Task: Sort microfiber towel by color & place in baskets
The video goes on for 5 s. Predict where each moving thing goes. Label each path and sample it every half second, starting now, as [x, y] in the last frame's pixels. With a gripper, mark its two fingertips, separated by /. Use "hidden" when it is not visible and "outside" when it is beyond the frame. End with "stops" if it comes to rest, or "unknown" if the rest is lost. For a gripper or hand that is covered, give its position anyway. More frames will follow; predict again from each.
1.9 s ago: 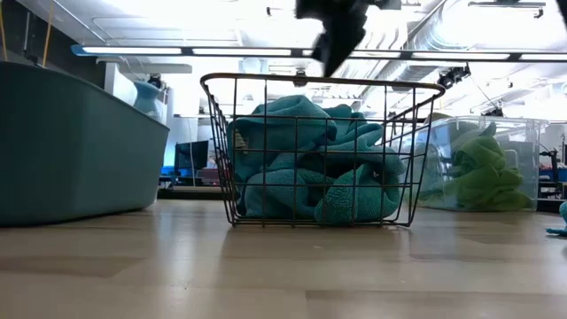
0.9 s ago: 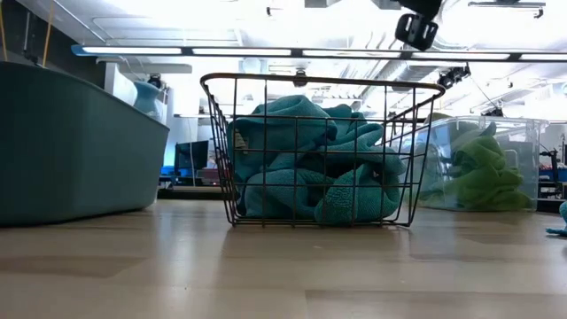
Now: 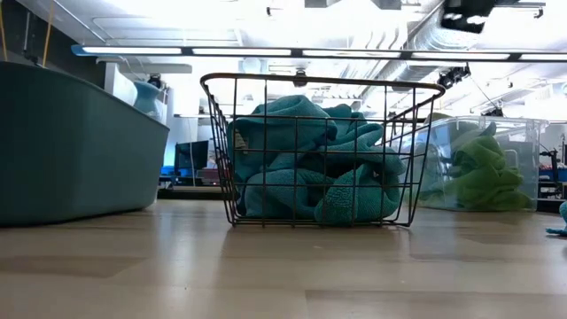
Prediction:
teal microfiber towel: [563, 222] [563, 222] [563, 226] [563, 228] [564, 228] [562, 149] [480, 58] [359, 14] hidden hidden hidden
robot's right gripper: outside/[460, 8] outside outside outside outside outside outside outside outside outside outside

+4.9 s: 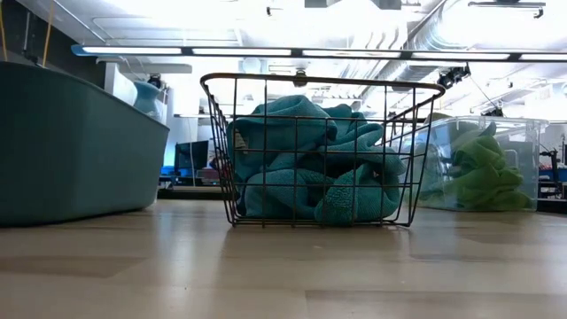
teal microfiber towel: hidden [297, 30] [310, 111] [317, 144] [310, 127] [306, 116] stops
robot's right gripper: outside [300, 3]/[300, 3] [316, 102]/[316, 102] [316, 180]/[316, 180] [307, 155]/[306, 157] [304, 99]/[300, 110] [325, 73]/[318, 88] [373, 61]/[371, 77] [374, 48]/[377, 73] outside outside

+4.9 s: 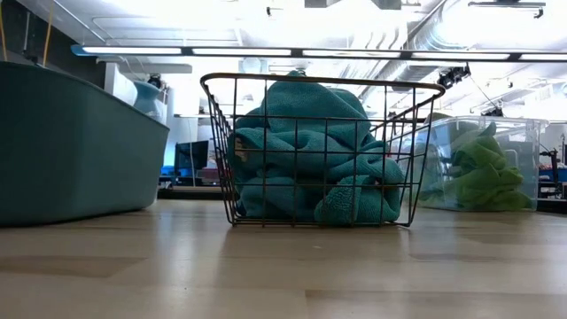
robot's left gripper: outside outside outside outside [150, 23]/[150, 23] [150, 72]/[150, 72] [148, 85]/[148, 85] stops
robot's right gripper: outside outside outside outside outside outside outside outside outside [469, 12]/[469, 12] [450, 87]/[450, 87]

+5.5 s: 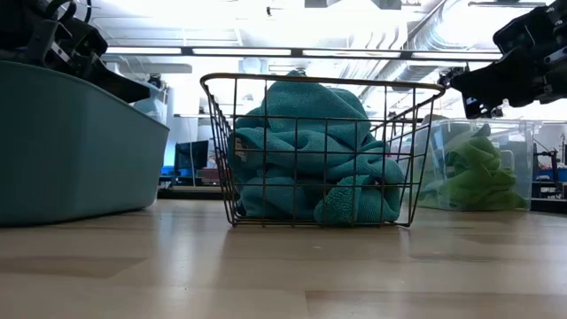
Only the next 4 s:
robot's left gripper: [148, 85]/[148, 85] [148, 84]/[148, 84] [143, 56]/[143, 56] [132, 56]/[132, 56] stops

